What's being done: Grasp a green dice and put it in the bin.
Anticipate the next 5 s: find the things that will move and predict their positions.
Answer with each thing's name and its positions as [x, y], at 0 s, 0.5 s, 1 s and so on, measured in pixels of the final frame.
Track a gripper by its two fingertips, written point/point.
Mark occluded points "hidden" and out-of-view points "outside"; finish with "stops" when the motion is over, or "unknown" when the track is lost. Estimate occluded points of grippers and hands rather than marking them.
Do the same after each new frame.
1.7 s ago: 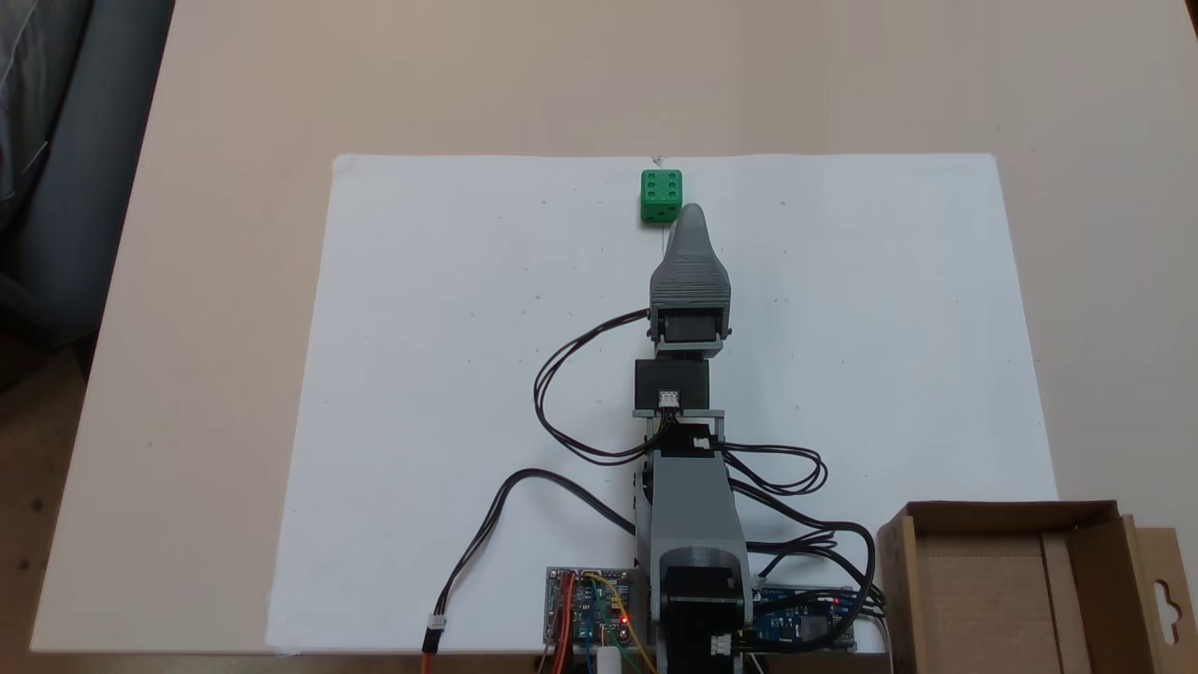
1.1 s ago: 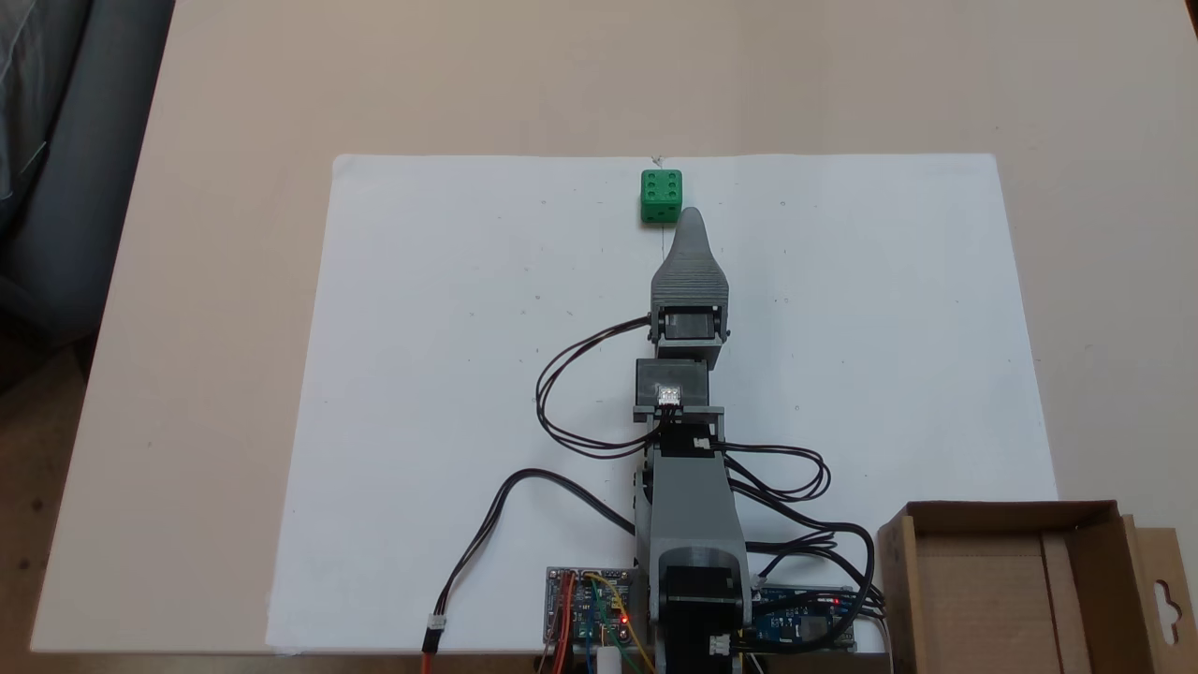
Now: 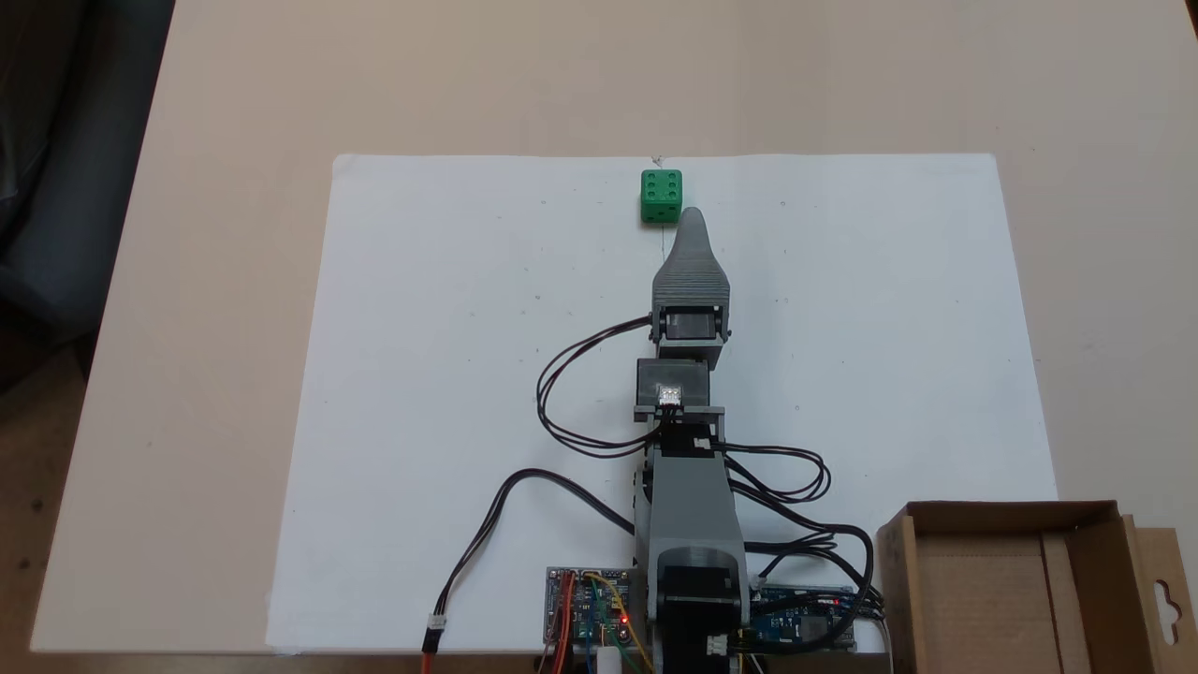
gripper: [693, 207]/[685, 220] [692, 207]/[684, 220] [700, 153]/[692, 181] [727, 1]/[715, 65] outside/[698, 22] [659, 39]/[660, 117] [650, 23]/[648, 99] [626, 32]/[622, 105] [619, 43]/[616, 111] [627, 40]/[623, 107] [644, 62]/[637, 124]

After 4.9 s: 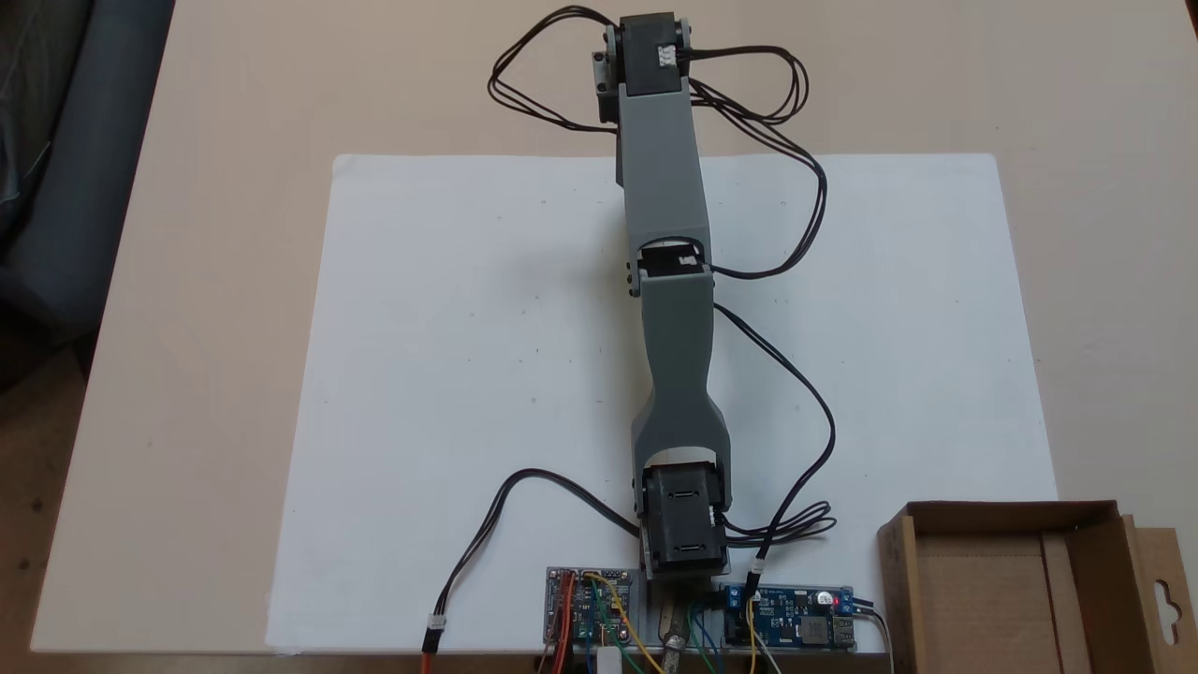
gripper: [639, 59]/[633, 121] [649, 74]/[642, 134] [649, 87]/[642, 145] [654, 92]/[646, 149] [654, 103]/[647, 158] [654, 116]/[647, 169] [662, 118]/[654, 170] [662, 113]/[654, 165] [661, 120]/[654, 161] [659, 134]/[654, 161] [672, 104]/[667, 135]

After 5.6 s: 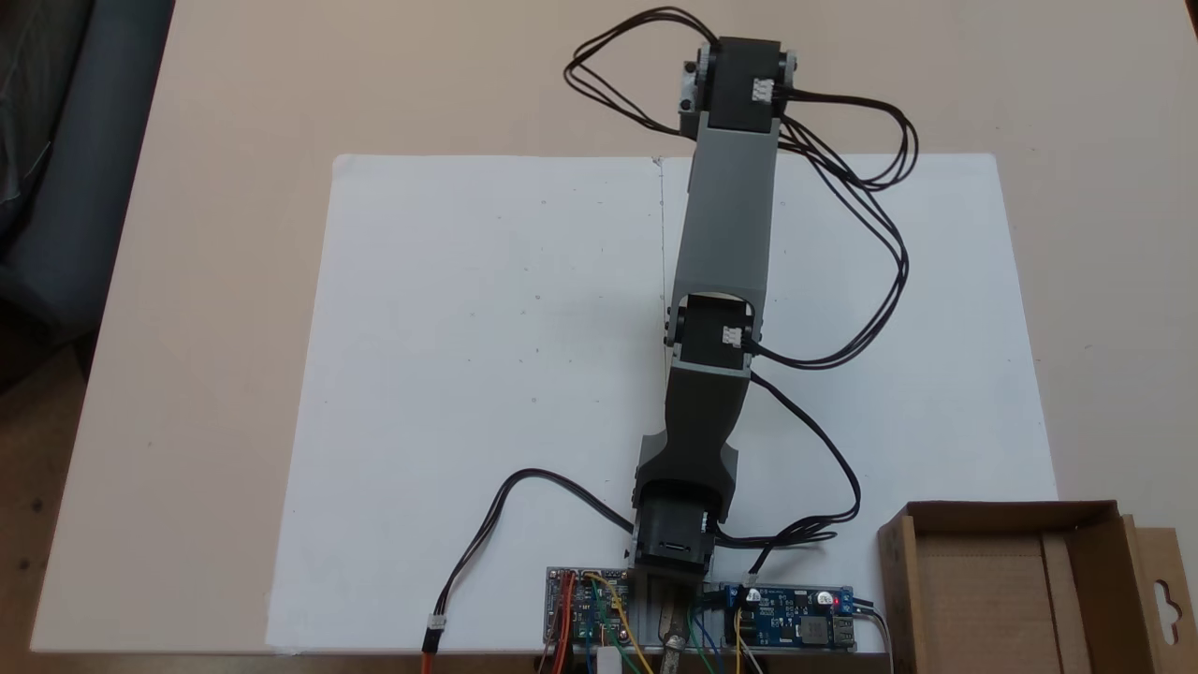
gripper: [736, 80]/[725, 116] [970, 171]/[945, 202] [1163, 404]/[1120, 426] outside/[1170, 569] [1185, 580]/[1140, 594] outside/[1128, 594] outside/[1144, 489] [1017, 150]/[968, 208] [703, 25]/[690, 93] outside/[648, 60] [687, 8]/[677, 81]

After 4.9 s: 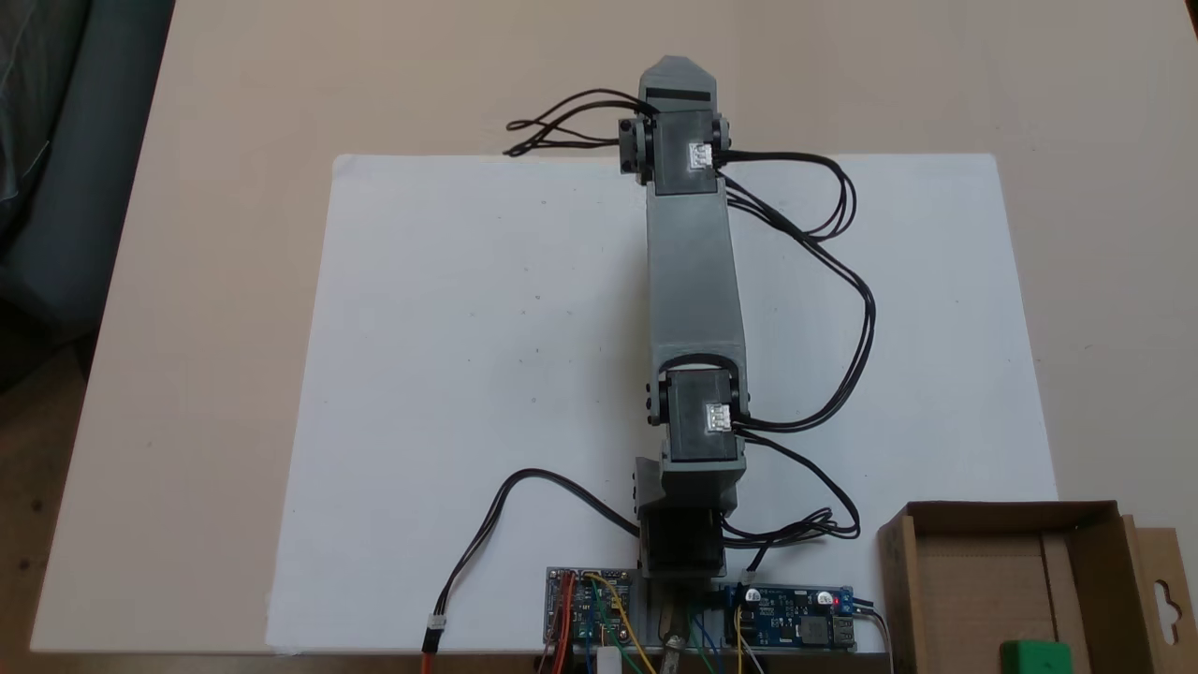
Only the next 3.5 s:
gripper: outside/[661, 69] [711, 28]/[700, 99] [702, 100]/[695, 156] [693, 170]/[690, 209] [687, 212]/[684, 218] [688, 223]/[686, 217] [689, 222]/[686, 217] unknown

